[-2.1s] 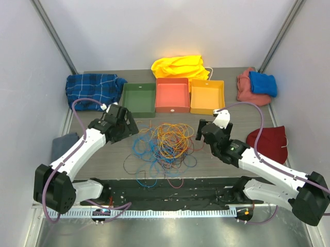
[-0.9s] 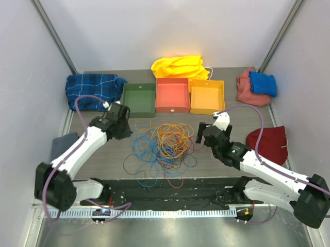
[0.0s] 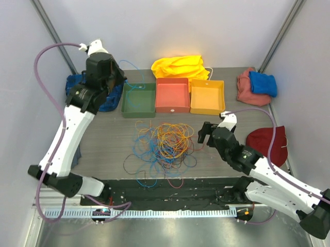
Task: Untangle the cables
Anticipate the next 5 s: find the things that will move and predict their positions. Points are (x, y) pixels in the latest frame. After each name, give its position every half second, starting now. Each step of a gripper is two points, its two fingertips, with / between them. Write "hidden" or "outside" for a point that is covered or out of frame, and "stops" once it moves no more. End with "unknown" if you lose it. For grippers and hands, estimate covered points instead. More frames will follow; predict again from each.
blue cable: (132, 85) (141, 89) (137, 102) stops
blue cable: (148, 145) (148, 145) (148, 145) (148, 145) (148, 145) (148, 144) (146, 103) (144, 82) (143, 82) (138, 98) (136, 100)
robot's left gripper: (123, 72)/(123, 72) (125, 73)/(125, 73) (122, 90)/(137, 84) (123, 129)/(138, 125) (127, 135)/(139, 133) (133, 131)/(133, 131) (128, 88)/(128, 88) (125, 69)/(125, 69) (124, 71)/(124, 71) (129, 78)/(129, 78) (125, 81)/(126, 81)

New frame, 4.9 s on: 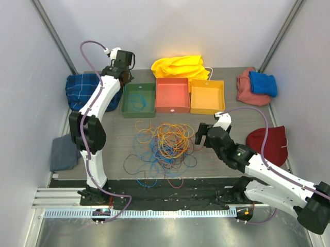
blue cable: (147, 148) (147, 148) (147, 148) (147, 148) (146, 143) (143, 120) (139, 101) (152, 92) (144, 89) (141, 95) (138, 100)
robot's left gripper: (125, 80)/(125, 80) (118, 101)/(135, 94) (124, 127)/(140, 122) (130, 150)/(142, 145) (137, 149)/(137, 149) (127, 98)/(128, 98) (124, 64)/(125, 64) (135, 56)/(136, 56) (139, 58)/(139, 58) (129, 62)/(129, 62) (128, 67)/(128, 67)
robot's right gripper: (197, 134)/(214, 135) (196, 134)/(212, 135) (193, 135)/(209, 136) (189, 138)/(205, 139) (189, 137)/(205, 139) (190, 137)/(206, 138) (192, 135)/(208, 137) (180, 132)/(195, 132) (181, 128)/(196, 128) (189, 132)/(206, 132) (191, 133)/(208, 133)

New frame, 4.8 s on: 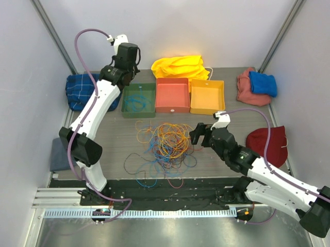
blue cable: (158, 149) (158, 149) (158, 149) (158, 149) (158, 149) (158, 149) (156, 141) (157, 118) (161, 101) (168, 99) (168, 108)
robot's left gripper: (129, 68)/(129, 68) (128, 69)/(129, 69) (127, 91)/(144, 87) (138, 119)/(155, 117) (145, 142)/(160, 143) (151, 147)/(156, 147) (149, 132)/(149, 132) (139, 85)/(139, 85) (156, 74)/(156, 74) (163, 74)/(164, 74) (167, 91)/(167, 91)
robot's right gripper: (191, 133)/(207, 133) (191, 133)/(207, 133) (191, 133)/(208, 133) (193, 134)/(210, 134) (191, 136)/(208, 136) (192, 136)/(208, 137) (192, 136)/(208, 137) (193, 134)/(209, 135) (183, 128)/(199, 126) (183, 111)/(197, 107) (184, 99)/(197, 96)

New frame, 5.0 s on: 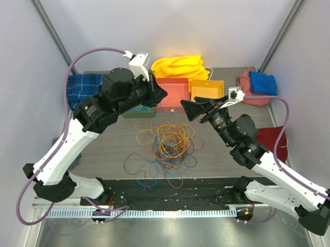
blue cable: (168, 109) (169, 109) (169, 111) (169, 112) (170, 113) (171, 117) (172, 119) (172, 120) (178, 128) (176, 132) (175, 131)
robot's left gripper: (167, 93)/(167, 93) (168, 93)/(169, 93) (170, 95)/(170, 95) (170, 97)/(170, 97) (171, 98)/(171, 98) (180, 111)/(180, 112) (175, 111)/(175, 111) (157, 114)/(157, 114) (142, 116)/(161, 117) (169, 127)/(182, 131) (175, 139)/(187, 143)
robot's right gripper: (182, 100)/(195, 97) (180, 103)/(190, 101) (180, 106)/(186, 105) (180, 109)/(189, 107) (180, 111)/(188, 110) (182, 109)/(188, 109) (187, 109)/(189, 109) (194, 110)/(195, 110) (199, 115)/(199, 115) (191, 120)/(191, 120) (189, 118)/(189, 118)

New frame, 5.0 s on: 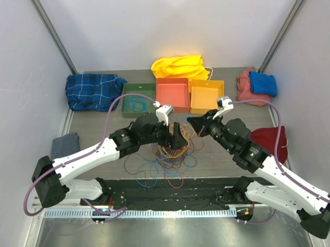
blue cable: (175, 132) (173, 126) (173, 122) (172, 122) (172, 122) (172, 122) (171, 122) (170, 121) (171, 121) (174, 121) (174, 127)
robot's left gripper: (175, 138)/(187, 143) (180, 135)/(180, 135) (177, 129)/(178, 129) (177, 129)/(178, 129) (178, 130)/(178, 130) (178, 130)/(178, 130) (177, 130)/(178, 130) (177, 130)/(177, 130) (178, 131)/(178, 131) (166, 126)/(180, 132) (154, 120)/(171, 124)
robot's right gripper: (189, 118)/(189, 118) (189, 120)/(193, 119) (189, 121)/(193, 120) (186, 117)/(190, 116) (182, 113)/(186, 111) (180, 112)/(184, 111) (178, 112)/(181, 111) (178, 112)/(180, 111) (179, 110)/(180, 110) (188, 110)/(188, 110) (193, 114)/(193, 114)

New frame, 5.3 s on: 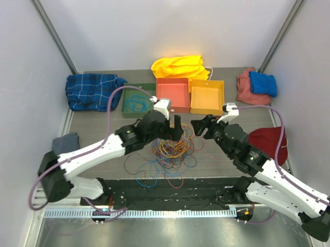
blue cable: (174, 131) (174, 132) (174, 132) (166, 114) (165, 108) (160, 114) (162, 107) (162, 105) (158, 101) (143, 97) (126, 98)
red cable: (171, 137) (171, 137) (171, 137) (173, 125) (170, 124) (168, 128) (169, 124) (169, 123) (172, 118) (190, 114) (216, 121)
robot's left gripper: (166, 127)/(183, 131) (176, 135)/(190, 136) (186, 135)/(187, 135) (181, 95)/(181, 95) (174, 93)/(174, 93) (168, 102)/(168, 102) (170, 94)/(170, 95) (173, 90)/(173, 90) (172, 90)/(173, 90) (139, 78)/(140, 78) (111, 76)/(111, 76)
robot's right gripper: (192, 121)/(203, 120) (197, 121)/(208, 122) (200, 122)/(211, 122) (194, 124)/(209, 123) (184, 119)/(195, 115) (184, 116)/(197, 114) (175, 134)/(189, 130) (168, 137)/(182, 132) (169, 130)/(169, 130) (203, 123)/(204, 123) (219, 130)/(219, 130)

